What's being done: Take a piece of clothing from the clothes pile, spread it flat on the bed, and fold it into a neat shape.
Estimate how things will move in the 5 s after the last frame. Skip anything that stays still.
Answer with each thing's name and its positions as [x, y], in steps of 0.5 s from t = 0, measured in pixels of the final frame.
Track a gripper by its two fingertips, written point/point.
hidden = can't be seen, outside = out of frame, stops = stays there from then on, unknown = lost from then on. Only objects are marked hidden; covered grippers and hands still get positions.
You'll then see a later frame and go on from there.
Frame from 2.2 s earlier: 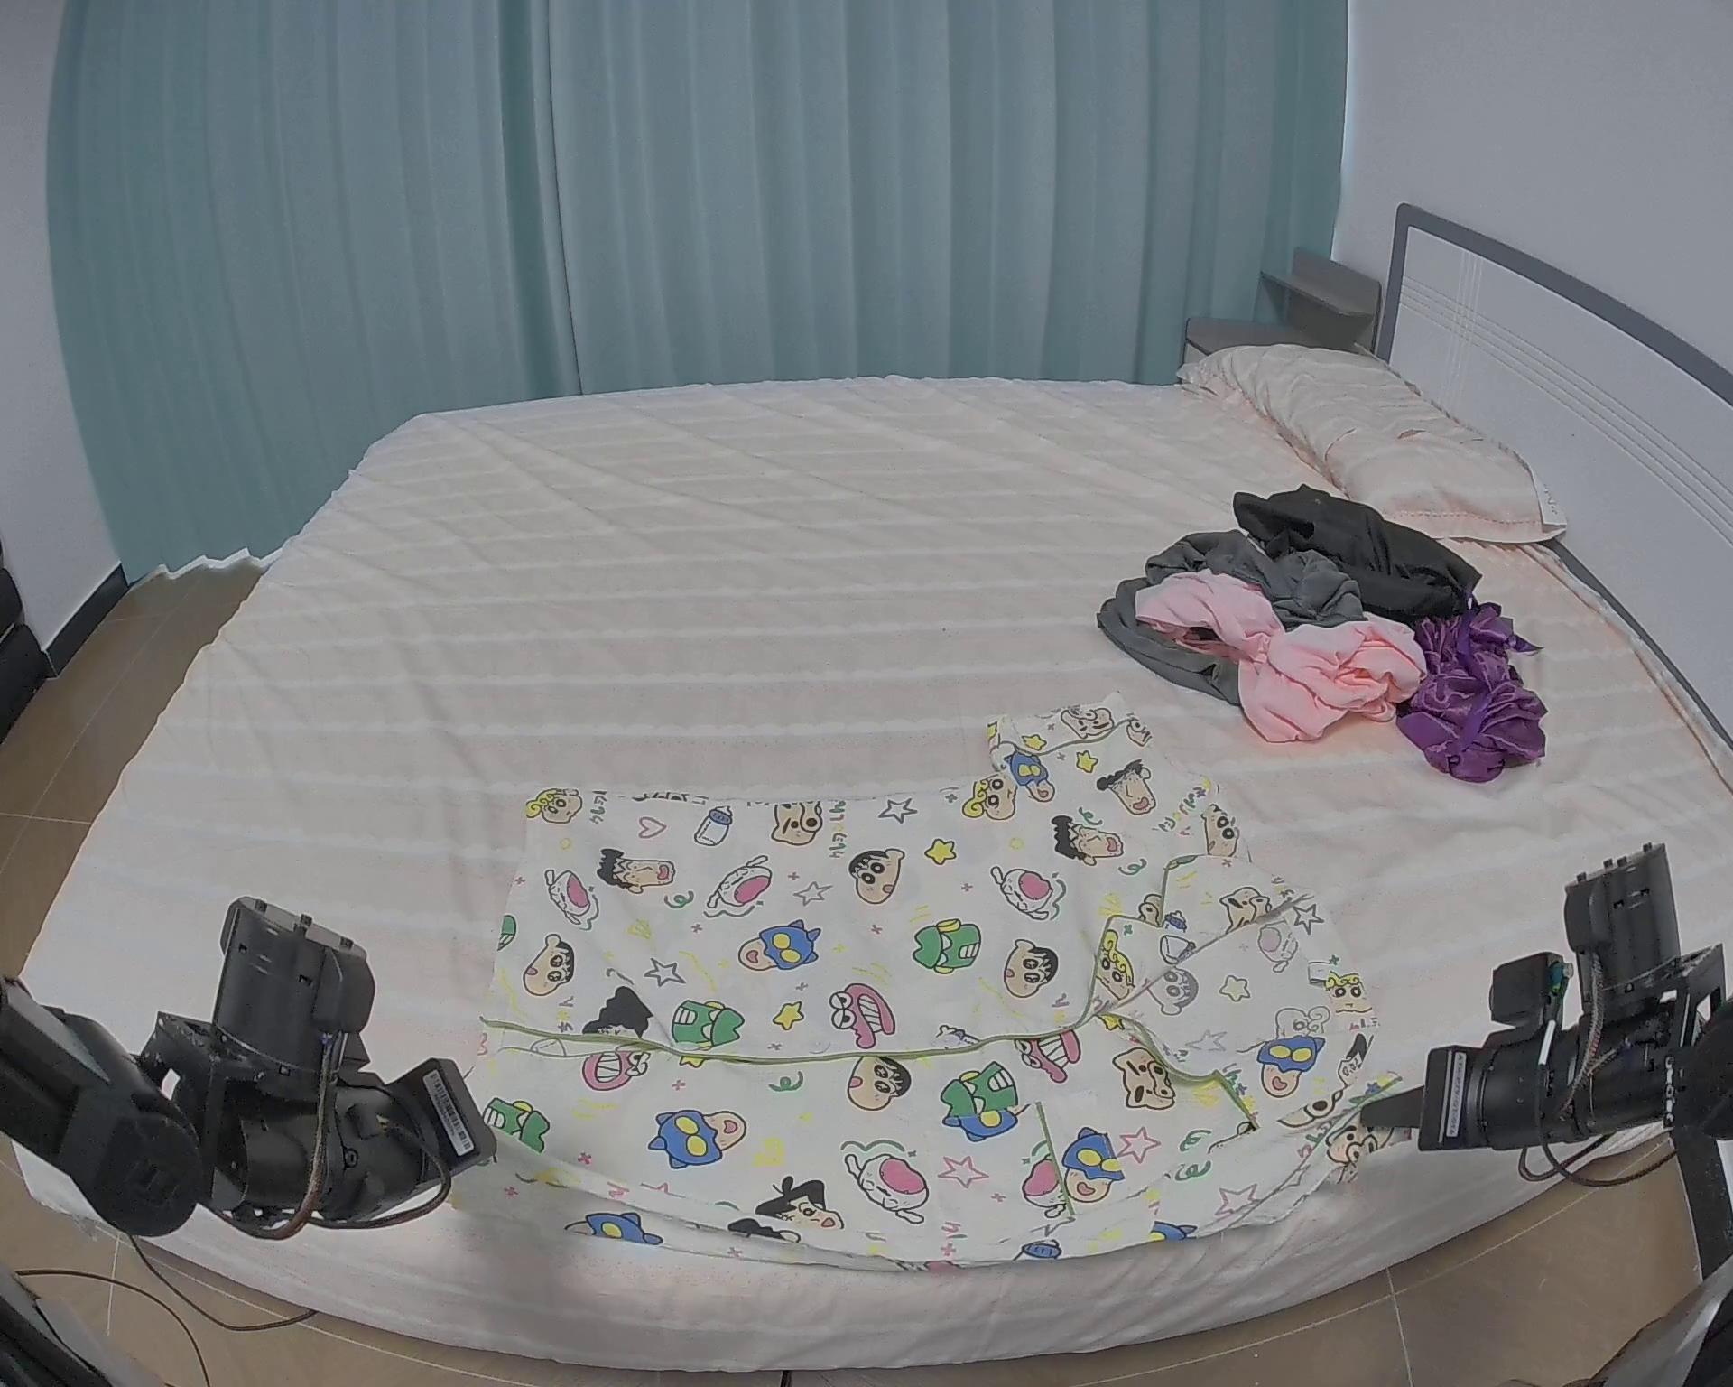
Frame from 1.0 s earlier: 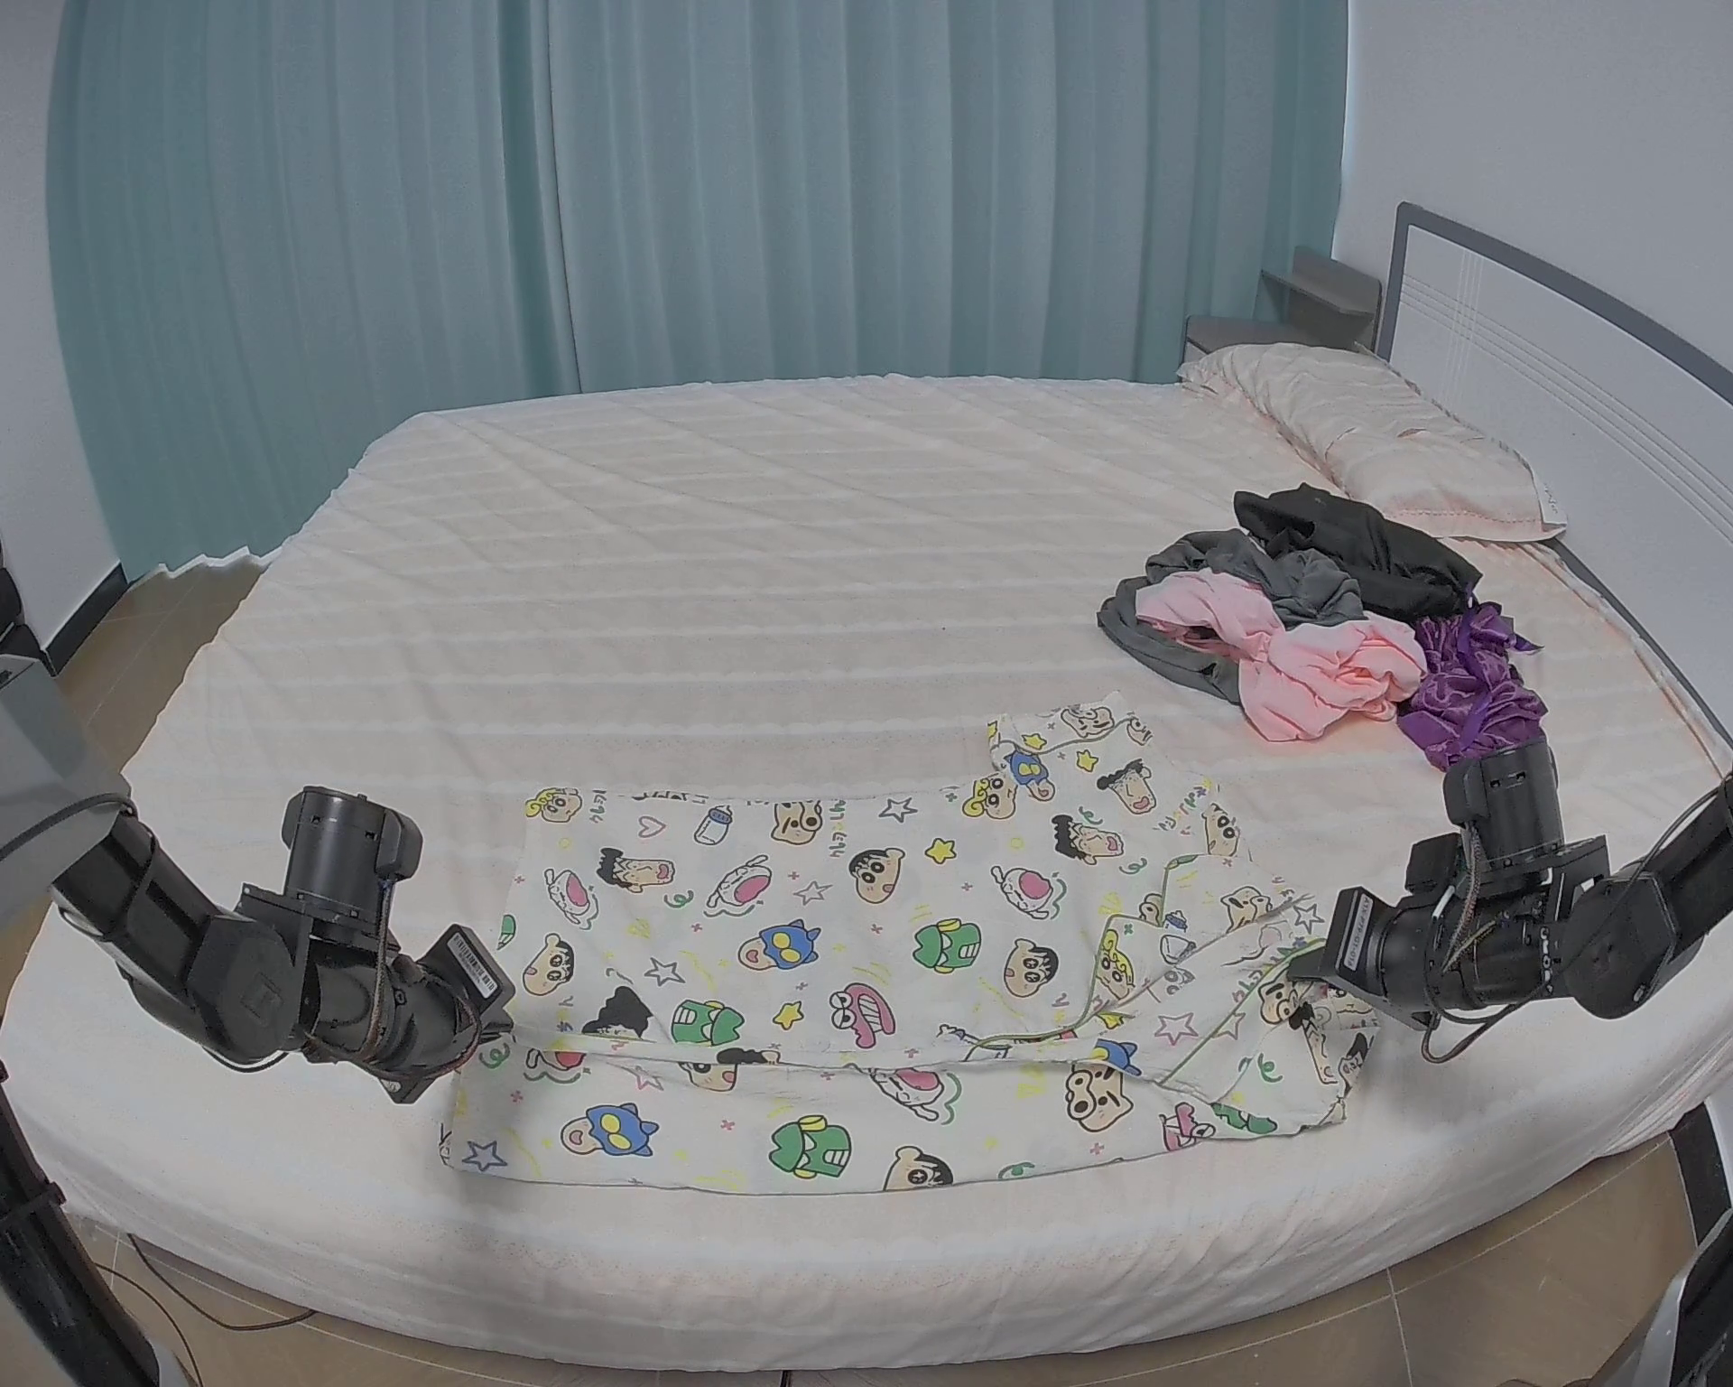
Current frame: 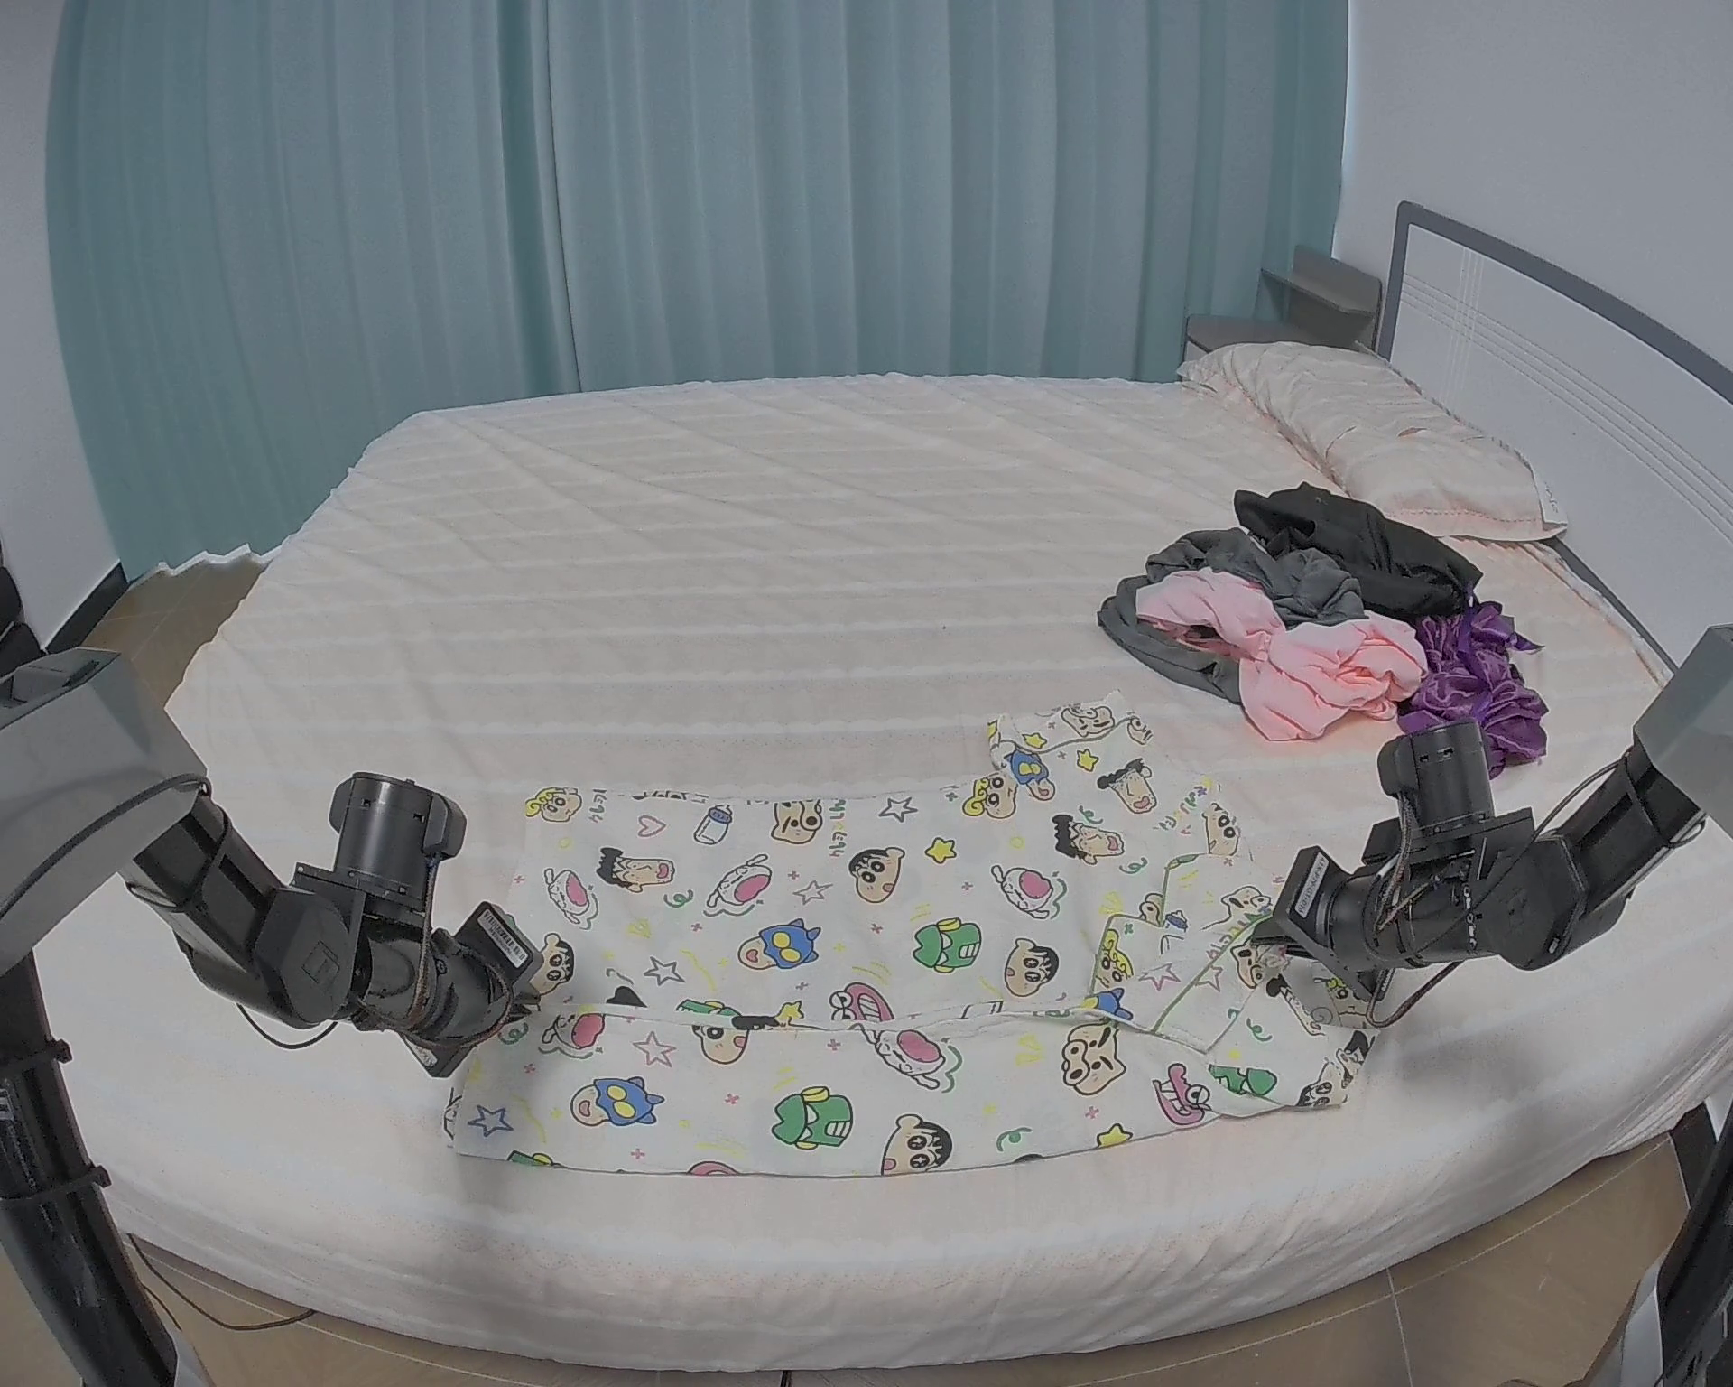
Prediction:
robot's left gripper: [524, 1008]/[533, 997] [471, 1041]/[548, 946] [449, 1055]/[514, 944] [457, 1064]/[519, 950] [456, 1066]/[519, 953] stops
robot's right gripper: [1258, 934]/[1263, 939] [1242, 886]/[1314, 970] [1252, 879]/[1315, 983] [1209, 881]/[1278, 979] [1244, 946]/[1248, 951] [1274, 923]/[1278, 928] [1290, 962]/[1295, 967] [1299, 1036]/[1304, 1041] [1243, 1051]/[1351, 1114] [1164, 1016]/[1280, 1085] [1018, 1004]/[1141, 1074]

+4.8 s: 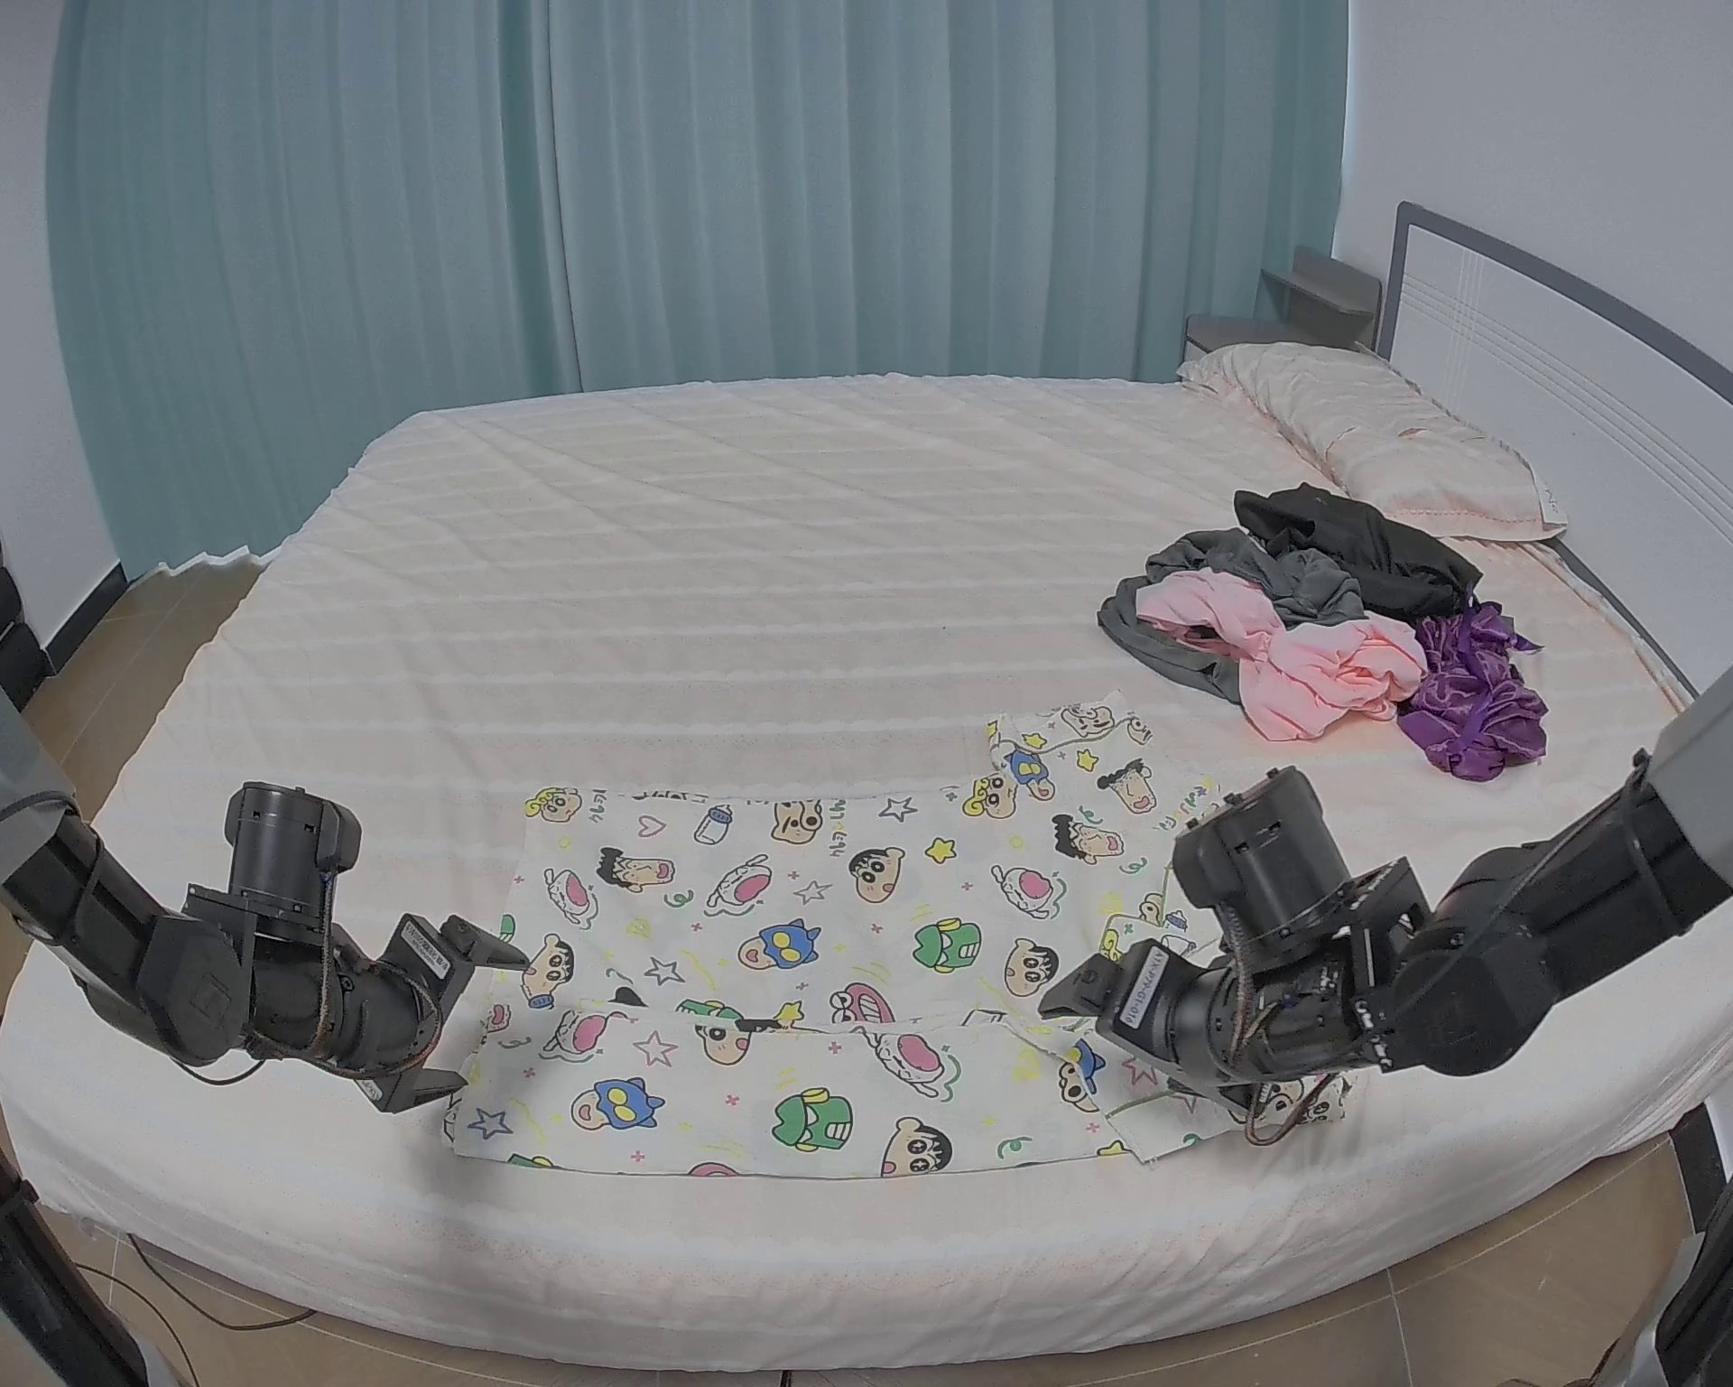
robot's right gripper: [1053, 1005]/[1174, 1077] [994, 1010]/[1117, 1077] [977, 992]/[1096, 1061] [945, 1003]/[1066, 1069] [958, 953]/[1071, 1026] [1085, 972]/[1194, 1049] [1211, 1039]/[1302, 1127] [1239, 1032]/[1325, 1121] [1287, 1083]/[1294, 1090] [1298, 1094]/[1307, 1103] [1242, 1028]/[1323, 1119]

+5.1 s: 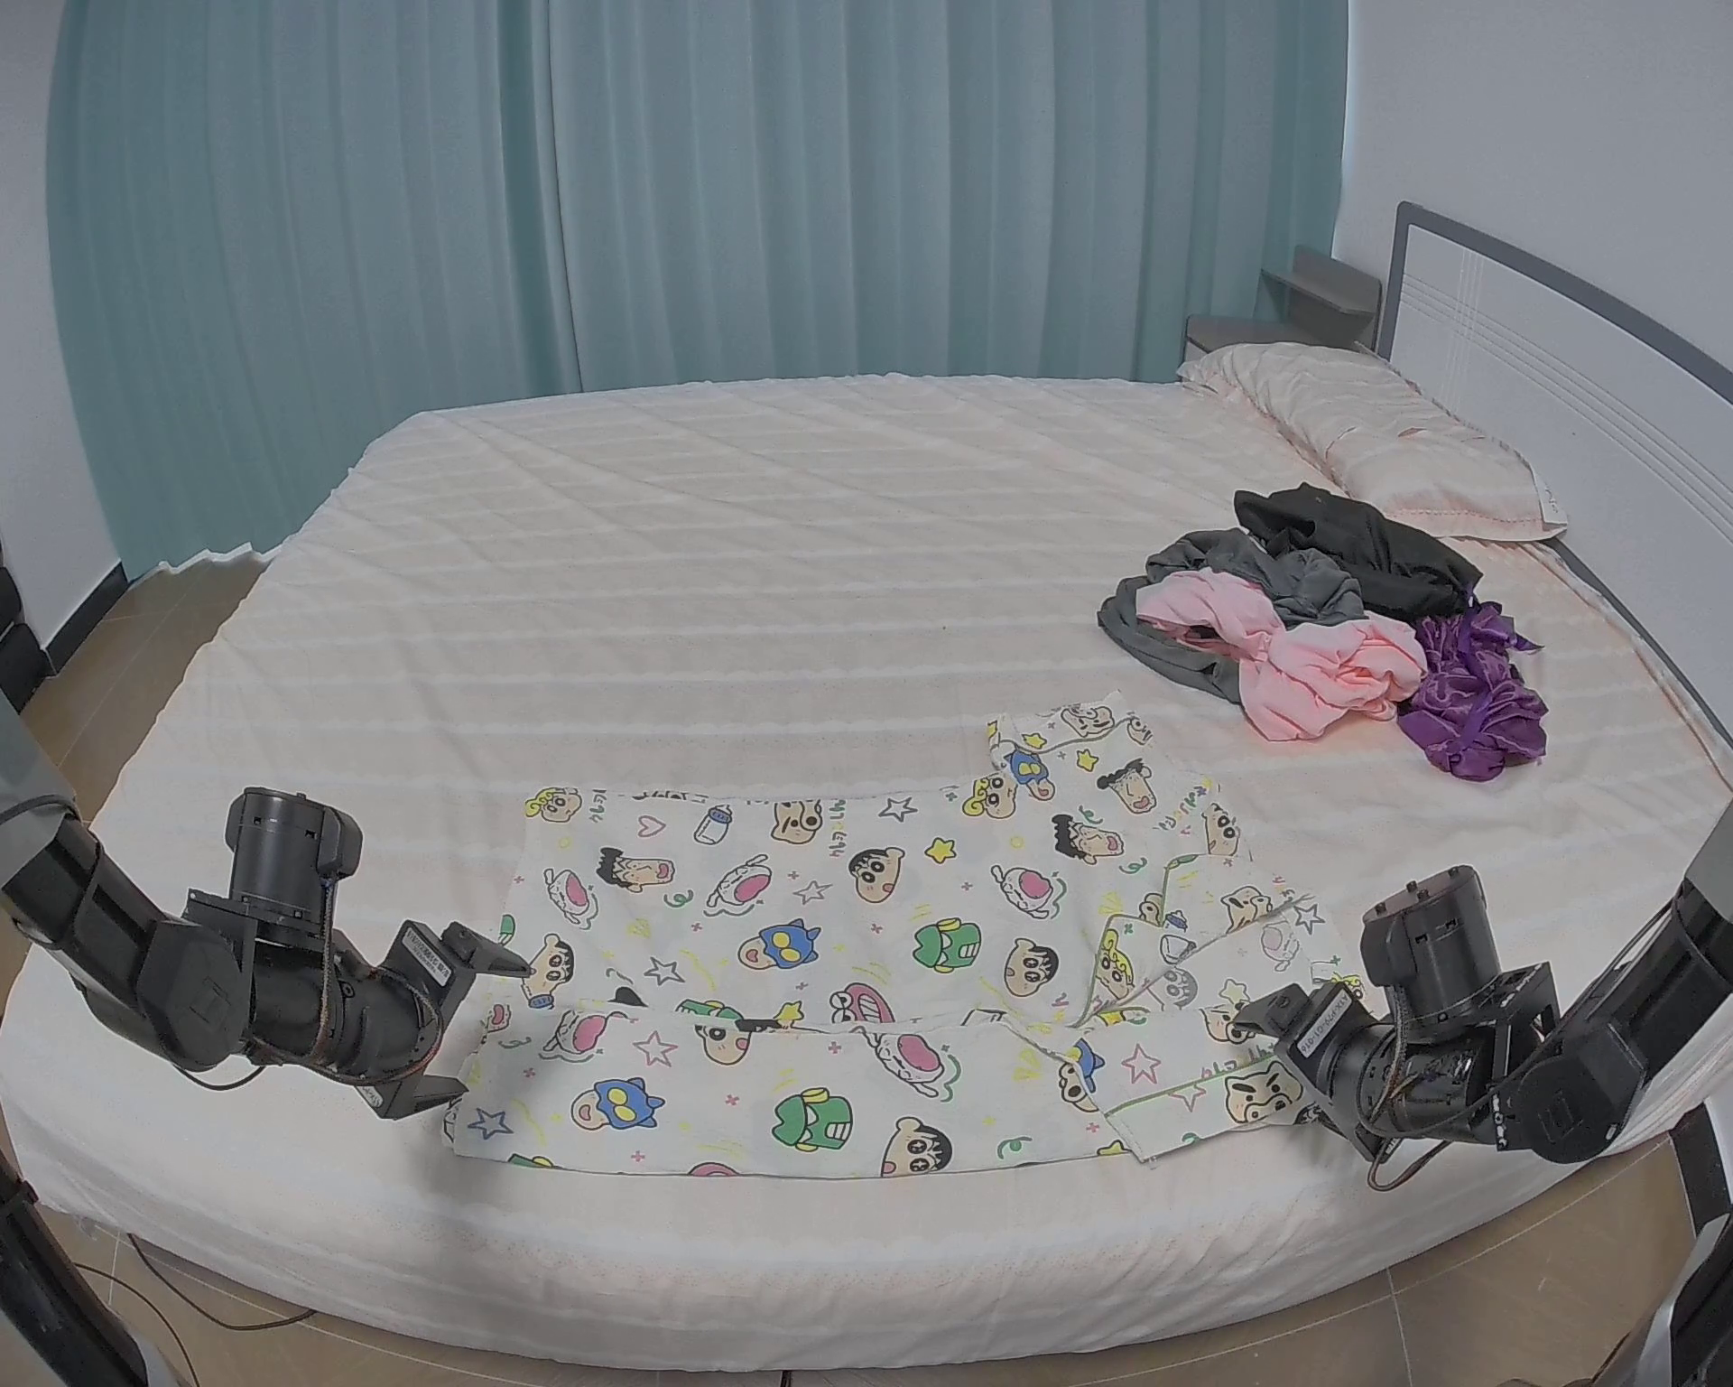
white cartoon-print pajama shirt: [921, 964] [921, 964] [923, 967] [923, 967] [923, 983] [927, 1030] [904, 1051] [880, 1056] stops
robot's left gripper: [463, 1085]/[526, 972] [462, 1084]/[526, 972] [463, 1085]/[526, 972] [464, 1089]/[529, 977] [474, 1080]/[538, 963] [472, 1077]/[536, 960] [473, 1078]/[536, 960] [443, 1000]/[504, 883] [412, 880]/[501, 814] [445, 876]/[530, 828] [460, 870]/[538, 825]
robot's right gripper: [1243, 1019]/[1323, 1112] [1285, 1070]/[1289, 1075] [1304, 1082]/[1308, 1087] [1265, 1097]/[1333, 1157] [1265, 1044]/[1353, 1125] [1267, 1020]/[1354, 1103] [1263, 1004]/[1350, 1090] [1255, 990]/[1343, 1075] [1246, 988]/[1336, 1072] [1239, 1002]/[1331, 1082] [1230, 997]/[1325, 1073]

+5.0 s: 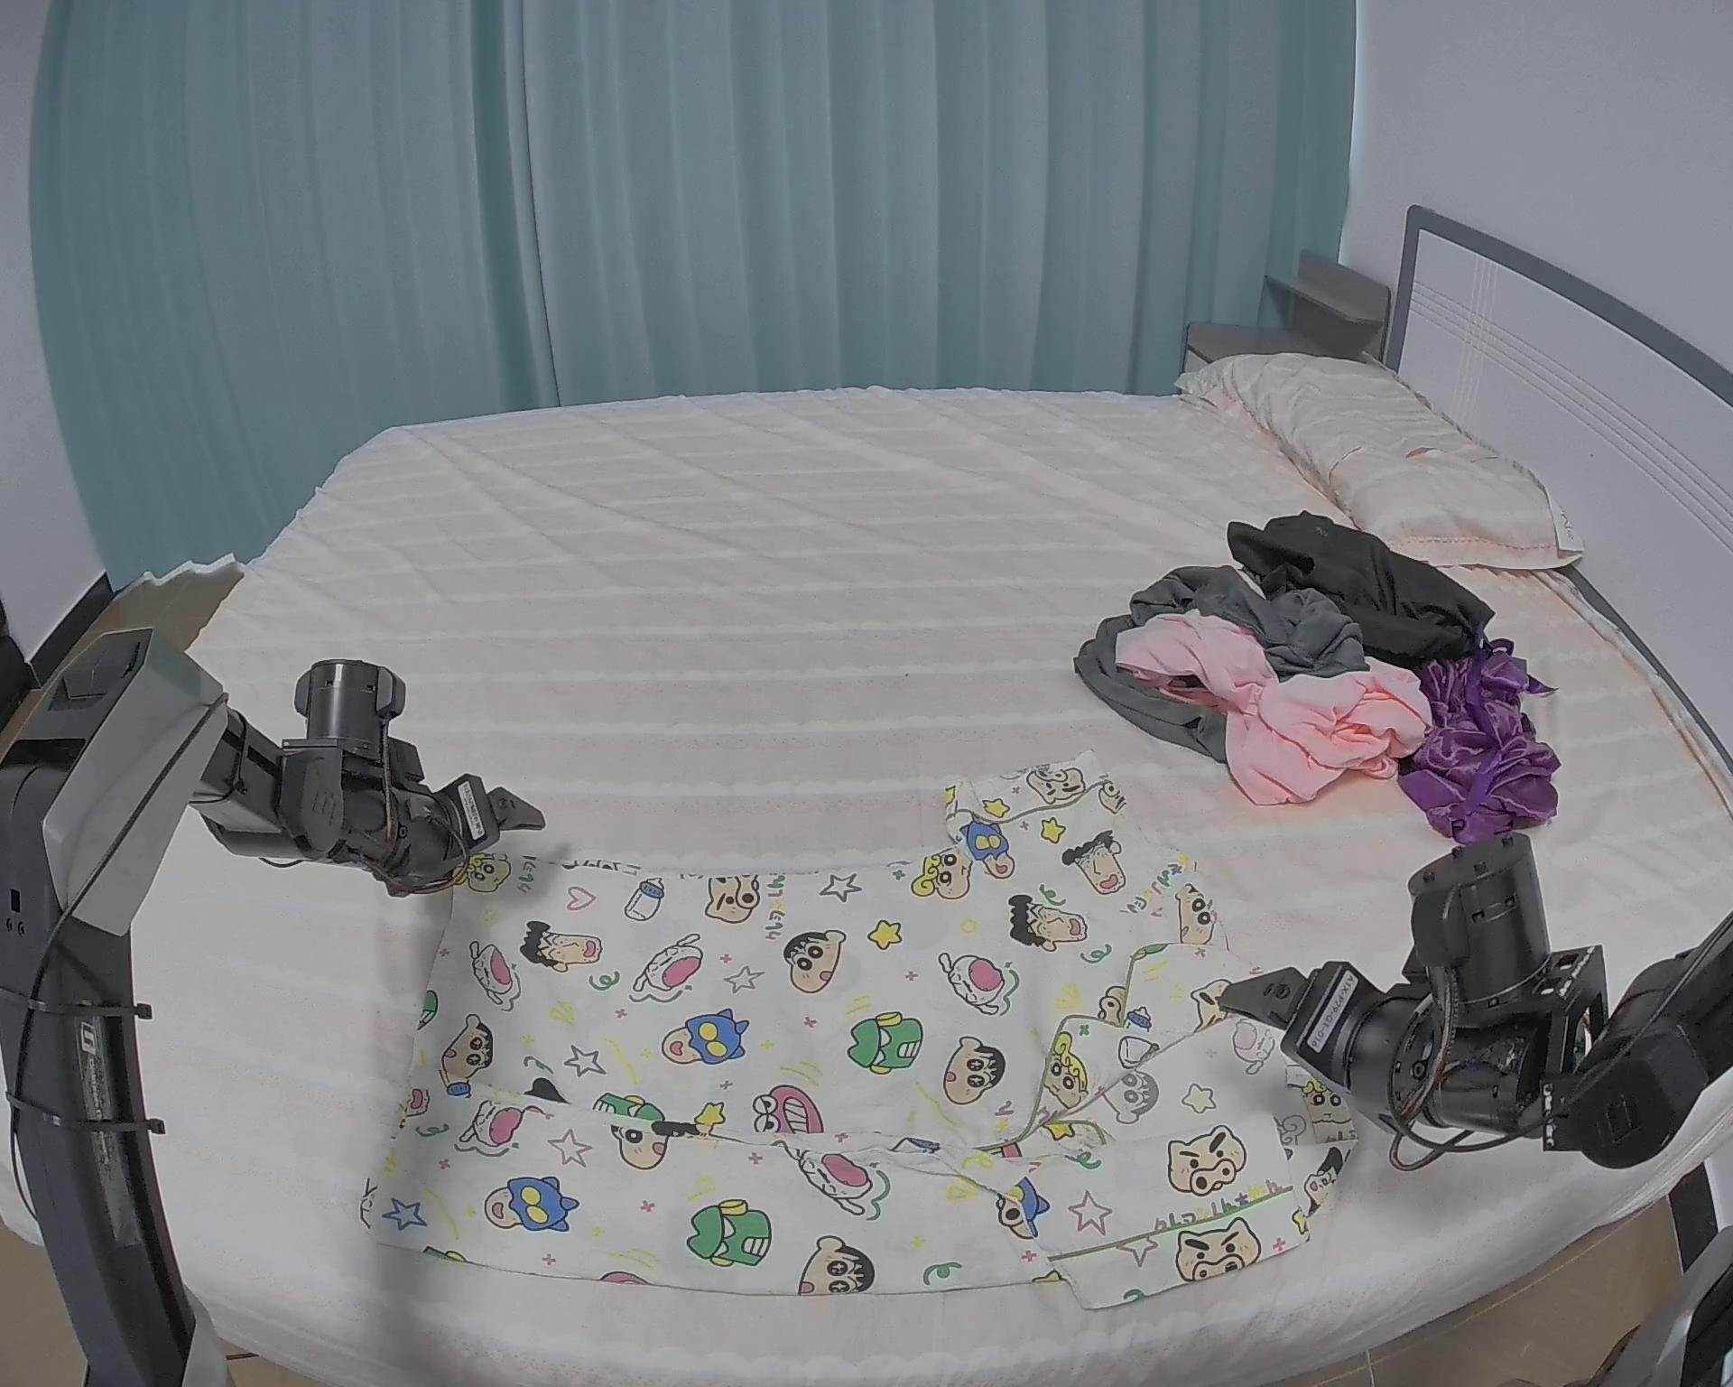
white cartoon-print pajama shirt: [869, 1062] [869, 1062] [869, 1062] [868, 1060] [867, 1058] [866, 1056] [863, 1053] [860, 1050] [857, 1058] [857, 1084] [860, 1110]
robot's left gripper: [460, 870]/[538, 825] [490, 846]/[495, 843] [484, 849]/[489, 845] [475, 848]/[479, 844] [471, 843]/[476, 839] [456, 829]/[460, 825] [430, 811]/[434, 807] [421, 806]/[425, 802] [416, 821]/[421, 817] [401, 887]/[406, 884] [394, 976]/[399, 974]
robot's right gripper: [1230, 997]/[1325, 1073] [1188, 821]/[1282, 903] [1109, 732]/[1203, 795] [1055, 778]/[1146, 828] [1082, 814]/[1107, 827] [1114, 800]/[1119, 803] [1124, 779]/[1128, 782] [1132, 783]/[1137, 786] [1147, 803]/[1152, 805] [1158, 864]/[1163, 866] [1183, 967]/[1189, 968]

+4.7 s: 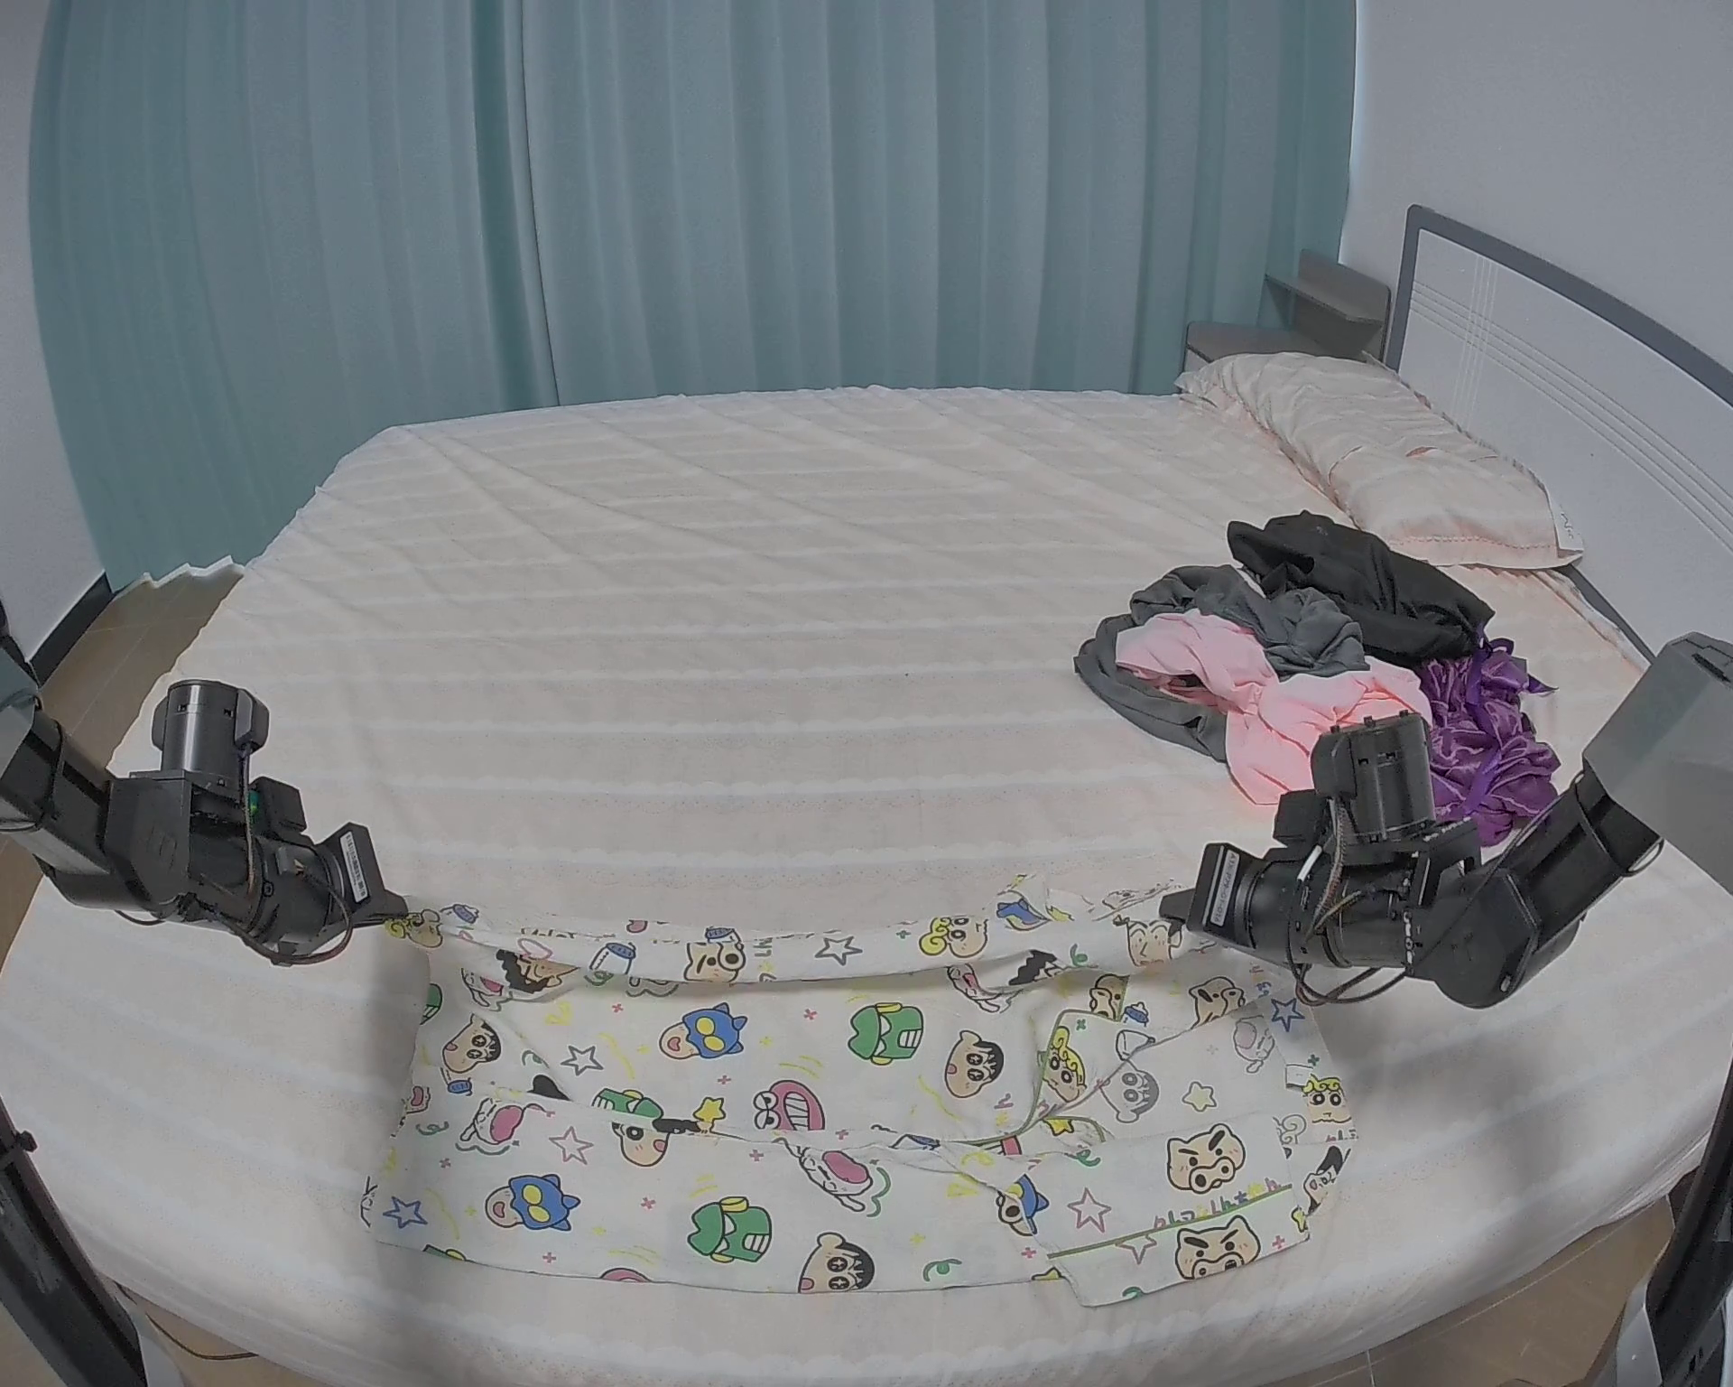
white cartoon-print pajama shirt: [858, 1097] [861, 1119] stops
robot's left gripper: [398, 913]/[403, 910] [392, 1001]/[397, 999] [375, 1027]/[380, 1025] [354, 1075]/[417, 1047] [311, 1079]/[385, 1018] [325, 1082]/[387, 1001] [331, 1094]/[394, 1014] [333, 1100]/[396, 1020] stops
robot's right gripper: [1165, 903]/[1171, 905] [1195, 1001]/[1200, 1003] [1212, 1062]/[1217, 1063] [1203, 1082]/[1236, 1088] [1194, 1042]/[1289, 1068] [1159, 1025]/[1246, 1066] [1215, 1030]/[1221, 1033] [1200, 989]/[1284, 1036] [1187, 918]/[1269, 969] [1188, 954]/[1214, 968] [1215, 946]/[1223, 950]

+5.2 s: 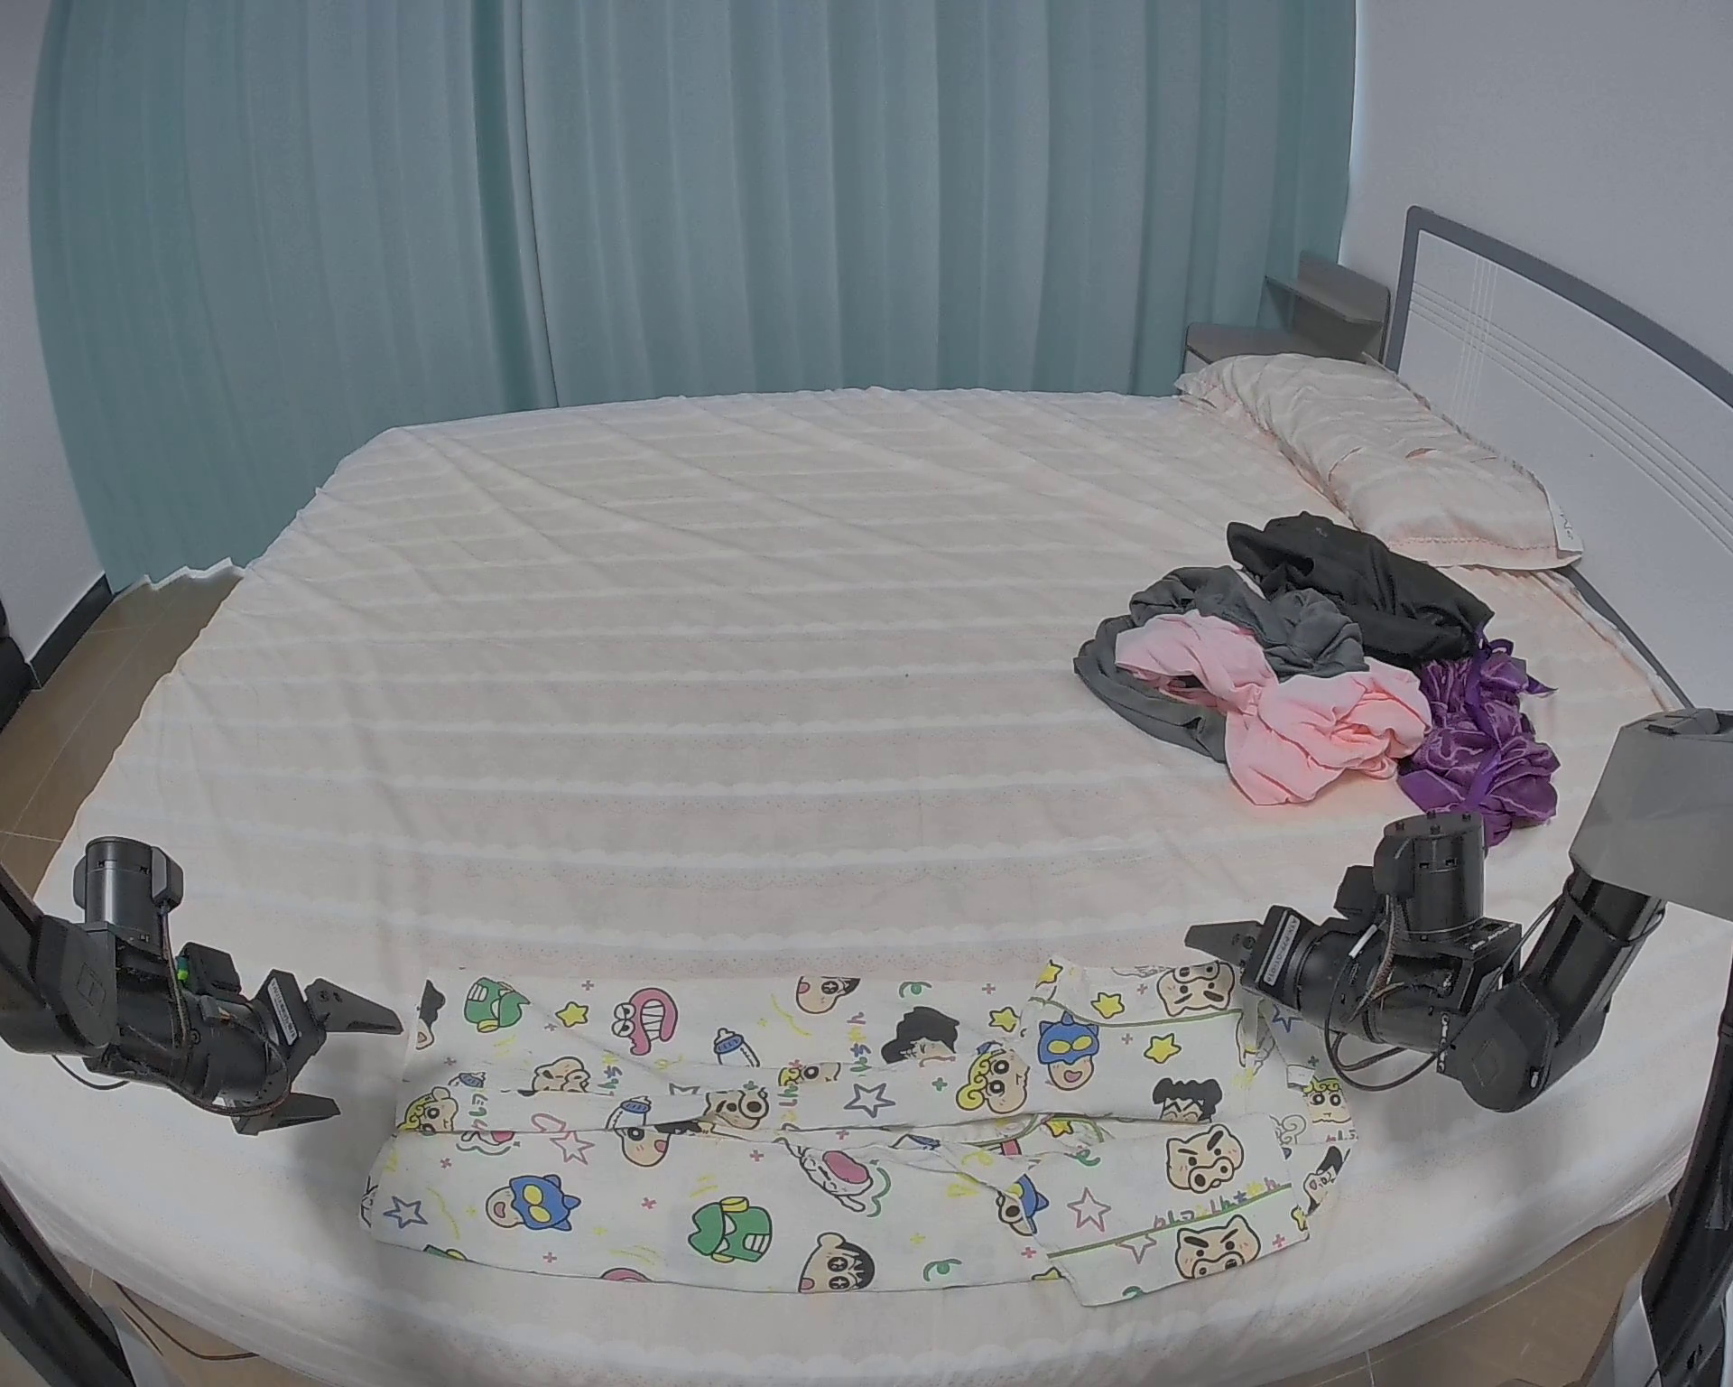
robot's left gripper: [335, 1107]/[398, 1027] [346, 1072]/[411, 993] [394, 1069]/[475, 1008] [404, 1079]/[488, 1028] [436, 1062]/[441, 1059] [421, 1003]/[426, 1000] [433, 885]/[439, 881] [429, 934]/[433, 930] [410, 986]/[416, 983] [411, 987]/[416, 984] [409, 972]/[414, 969]
robot's right gripper: [1194, 934]/[1254, 969] [1146, 908]/[1234, 954] [1125, 929]/[1217, 971] [1124, 934]/[1216, 975] [1123, 943]/[1217, 982] [1111, 978]/[1213, 1000] [1096, 976]/[1199, 997] [1098, 981]/[1201, 1002] [1162, 968]/[1260, 1005] [1163, 1027]/[1259, 1068] [1198, 1028]/[1203, 1030]

